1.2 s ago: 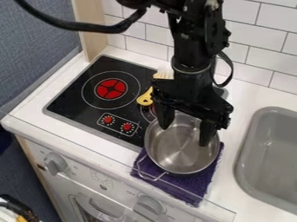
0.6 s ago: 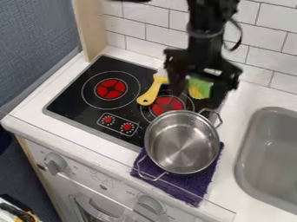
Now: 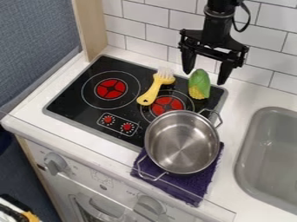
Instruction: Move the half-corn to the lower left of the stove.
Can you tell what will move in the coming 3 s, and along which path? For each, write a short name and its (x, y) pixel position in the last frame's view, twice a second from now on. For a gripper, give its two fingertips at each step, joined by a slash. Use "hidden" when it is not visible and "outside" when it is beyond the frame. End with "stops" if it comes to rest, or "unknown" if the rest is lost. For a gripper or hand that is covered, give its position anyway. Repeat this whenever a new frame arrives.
green and yellow toy half-corn: (199, 84) (200, 82) (203, 72) (126, 89) (75, 98) (62, 96) (58, 94)
black robot gripper: (187, 74)/(220, 85) (184, 77)/(213, 87) (190, 68)/(215, 76) (113, 87)/(139, 92) (60, 98)/(86, 101) (47, 95)/(72, 99) (43, 95)/(68, 98)

